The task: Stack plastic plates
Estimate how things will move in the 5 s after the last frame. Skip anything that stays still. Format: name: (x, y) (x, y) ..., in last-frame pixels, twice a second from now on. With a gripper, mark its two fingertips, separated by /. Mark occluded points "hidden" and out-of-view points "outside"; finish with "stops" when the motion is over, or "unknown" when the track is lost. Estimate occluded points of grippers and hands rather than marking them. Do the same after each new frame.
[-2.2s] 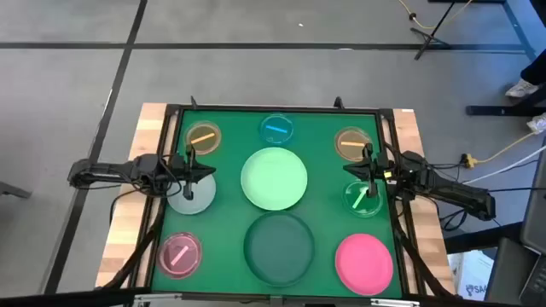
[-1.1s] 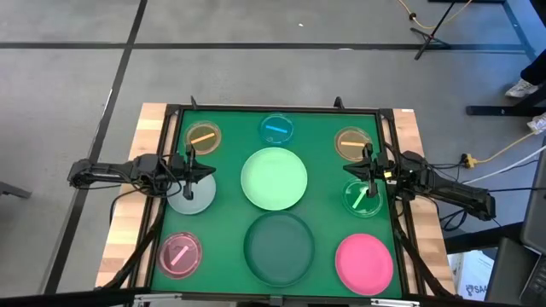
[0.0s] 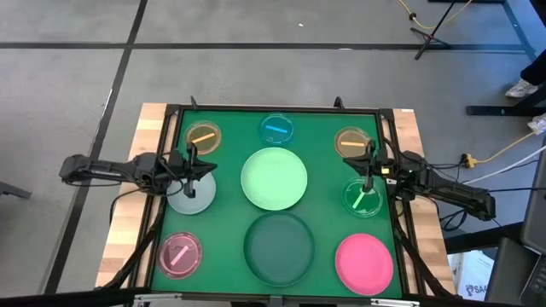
dark green plate: (279, 248) (279, 248) (279, 248) (279, 248) (279, 248) (277, 250) (273, 253) (268, 256) (276, 225) (281, 177) (274, 179)
robot's left gripper: (218, 167)/(218, 167) (234, 177)/(234, 177) (253, 208)/(253, 208) (260, 217)/(260, 222) (255, 219)/(257, 226) (256, 220)/(257, 226) (258, 222)/(259, 223) (260, 219)/(260, 219) (264, 190)/(265, 190) (264, 150)/(264, 150) (259, 151)/(259, 152)
robot's right gripper: (344, 159)/(344, 159) (351, 146)/(351, 146) (355, 144)/(355, 144) (342, 149)/(342, 149) (329, 158)/(329, 157) stops

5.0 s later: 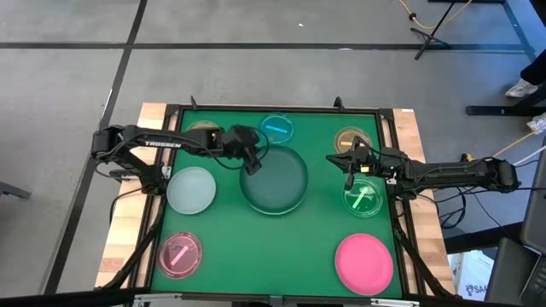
bright pink plate: (364, 264) (364, 264) (364, 264) (364, 264) (364, 264) (364, 264) (364, 264) (364, 264) (364, 265) (357, 262) (333, 239)
robot's left gripper: (259, 151)/(259, 152) (259, 158)/(260, 159) (258, 155)/(260, 161) (245, 180)/(246, 185) (256, 181)/(258, 187) (275, 189)/(274, 196) (278, 185)/(277, 192) stops
robot's right gripper: (327, 156)/(327, 156) (327, 157)/(327, 157) (327, 156)/(327, 156) (327, 156)/(327, 156) (324, 165)/(324, 165) (320, 197)/(320, 197) (333, 215)/(333, 213) (351, 240)/(349, 229) (351, 242)/(349, 233) (350, 238)/(350, 237) (332, 221)/(332, 221)

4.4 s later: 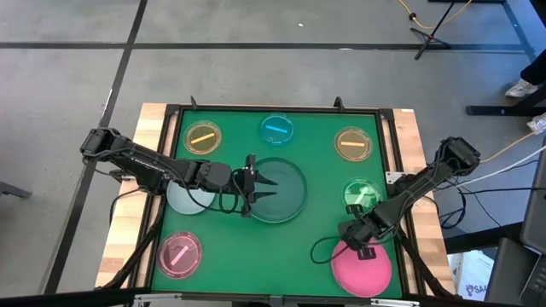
bright pink plate: (362, 266) (338, 244) (315, 221) (291, 199) (283, 195) (275, 192) stops
robot's left gripper: (277, 185)/(276, 192) (277, 185)/(276, 192) (273, 187)/(272, 195) (262, 192)/(261, 200) (262, 191)/(261, 198) (262, 191)/(261, 198) (261, 191)/(261, 199) (246, 184)/(247, 190) (216, 192)/(220, 197) (213, 193)/(217, 197) (211, 194)/(213, 198)
robot's right gripper: (350, 238)/(350, 237) (336, 227)/(336, 227) (320, 206)/(320, 206) (298, 170)/(298, 170) (285, 164)/(285, 164) (281, 165)/(281, 164) (283, 165)/(285, 158) (303, 188)/(303, 180) (307, 201)/(308, 192) stops

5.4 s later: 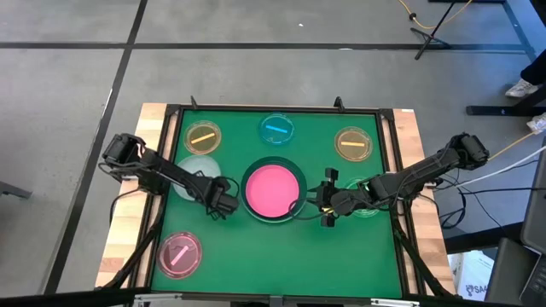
pale grey-blue plate: (197, 177) (203, 172) (235, 172) (252, 180) (270, 188) (273, 194) stops
small transparent green plate: (363, 197) (363, 197) (363, 197) (363, 197) (363, 197) (363, 197) (363, 197) (363, 197) (363, 197) (361, 193) (353, 185)
robot's left gripper: (209, 196)/(209, 197) (211, 191)/(211, 192) (244, 205)/(244, 205) (265, 213)/(265, 213) (264, 210)/(264, 211) (263, 210)/(262, 217) stops
robot's right gripper: (307, 199)/(308, 191) (307, 199)/(308, 191) (307, 199)/(308, 191) (307, 199)/(308, 191) (309, 199)/(310, 191) (314, 204)/(315, 191) (335, 209)/(339, 196) (340, 208)/(348, 197) (341, 206)/(349, 196) (346, 202)/(347, 200) (345, 200)/(345, 200)

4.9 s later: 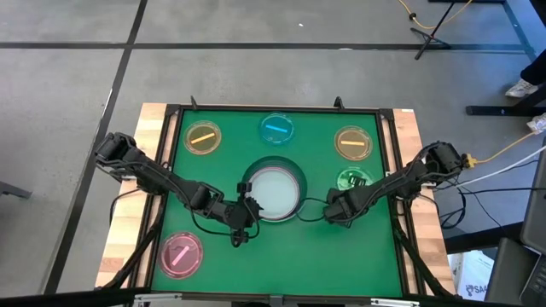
small transparent green plate: (356, 186) (342, 180) (326, 178) (307, 185) (288, 192) (281, 192) (280, 183) (278, 181) (277, 185) (275, 189) (275, 190)
robot's left gripper: (263, 210)/(263, 217) (263, 210)/(263, 217) (261, 212)/(261, 219) (262, 212)/(261, 219) (262, 212)/(261, 219) (262, 211)/(261, 218) (262, 212)/(261, 218) (262, 212)/(261, 219) (261, 213)/(261, 219) (256, 219)/(255, 226) (256, 217)/(255, 224)
robot's right gripper: (345, 200)/(345, 200) (343, 194)/(343, 194) (321, 194)/(321, 194) (302, 201)/(302, 201) (291, 209)/(291, 209) (289, 211)/(289, 211) (287, 197)/(287, 197) (286, 200)/(286, 200) (285, 202)/(285, 202) (283, 210)/(283, 210) (285, 209)/(284, 202)

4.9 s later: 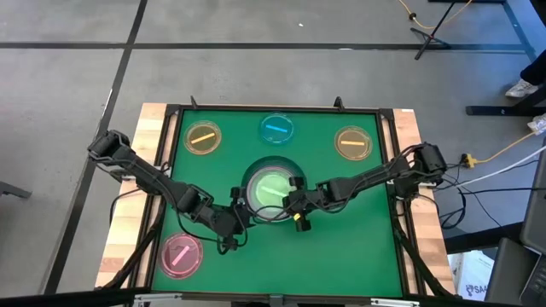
small transparent amber plate: (353, 143) (353, 143) (353, 143) (353, 143) (353, 143) (352, 142) (350, 140) (333, 146) (311, 157) (289, 184) (278, 192)
robot's right gripper: (284, 208)/(283, 203) (298, 205)/(297, 196) (322, 187)/(323, 178) (337, 164)/(340, 157) (335, 155)/(340, 149) (337, 153)/(341, 147) (337, 150)/(337, 150) (332, 154)/(332, 154) (312, 172)/(312, 172) (298, 200)/(298, 200) (288, 208)/(287, 208)

